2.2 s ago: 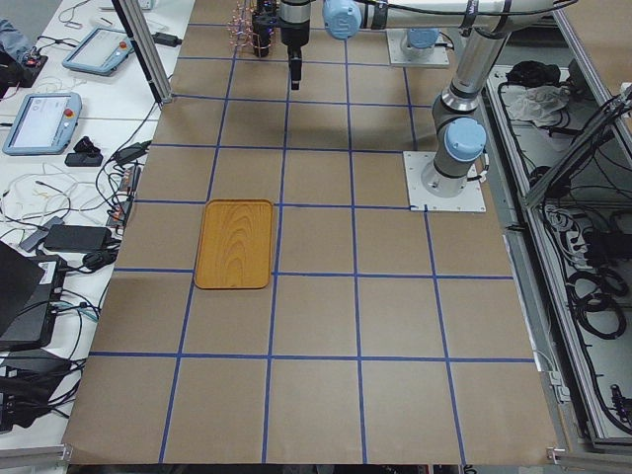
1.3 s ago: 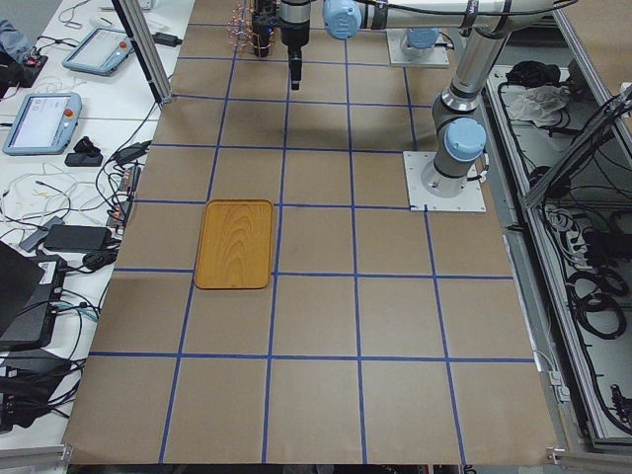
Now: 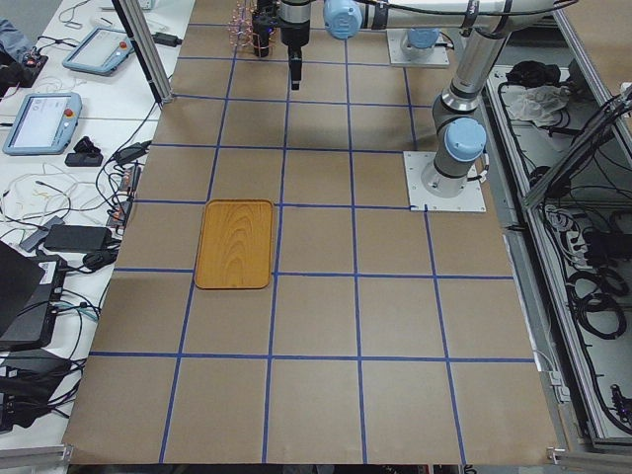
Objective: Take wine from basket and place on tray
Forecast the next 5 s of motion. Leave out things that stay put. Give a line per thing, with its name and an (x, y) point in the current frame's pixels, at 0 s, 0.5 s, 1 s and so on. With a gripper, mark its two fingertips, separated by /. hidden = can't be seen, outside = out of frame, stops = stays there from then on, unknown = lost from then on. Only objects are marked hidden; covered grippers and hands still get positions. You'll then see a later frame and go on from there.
dark wine bottle: (263, 12) (266, 16) (270, 21) (278, 41) (288, 66) (294, 76) (299, 82) (302, 85) stops
robot's right gripper: outside outside outside (285, 5)/(287, 0) (290, 40)/(292, 35) (297, 56)/(299, 50) (301, 61)/(303, 55) (302, 61)/(304, 55) (301, 61)/(304, 51) (294, 42)/(300, 27) (286, 7)/outside

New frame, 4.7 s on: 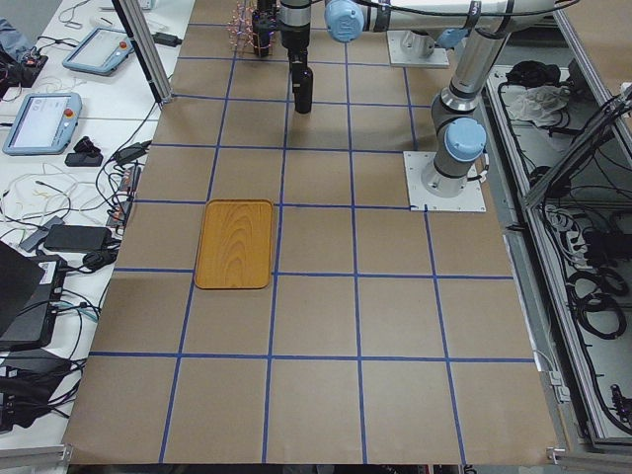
dark wine bottle: (303, 87) (303, 87) (303, 87) (303, 87) (303, 87) (303, 87) (303, 85) (302, 84) (295, 83) (287, 90) (279, 104)
robot's left gripper: (297, 92)/(294, 74) (298, 73)/(295, 55) (306, 46)/(301, 27) (306, 55)/(301, 37) (306, 67)/(300, 50) (308, 70)/(302, 55) (307, 68)/(303, 58) (305, 66)/(303, 60) (299, 61)/(298, 55) (287, 68)/(288, 62) (282, 85)/(283, 78)
robot's right gripper: (290, 24)/(295, 10) outside outside outside stops

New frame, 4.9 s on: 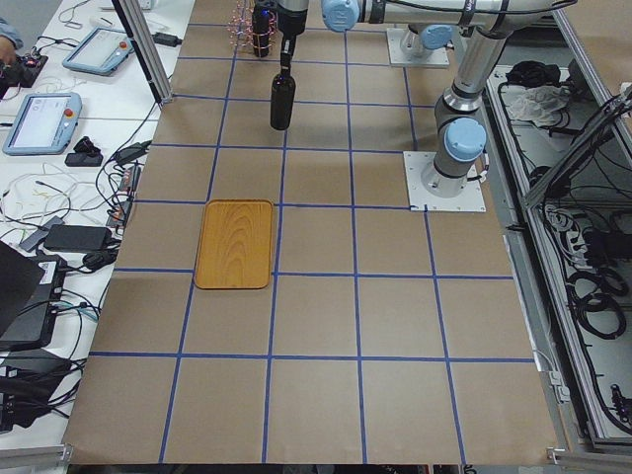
dark wine bottle: (282, 98) (269, 123) (259, 147) (248, 171) (241, 190) (240, 200) (241, 204) stops
robot's left gripper: (284, 79)/(285, 72) (269, 102)/(271, 95) (245, 139)/(247, 131) (236, 162)/(238, 153) (234, 178)/(235, 169) (234, 187)/(235, 177) (235, 191)/(236, 182) (238, 194)/(241, 174) (237, 169)/(242, 144) (242, 112)/(252, 91) (266, 76)/(275, 57)

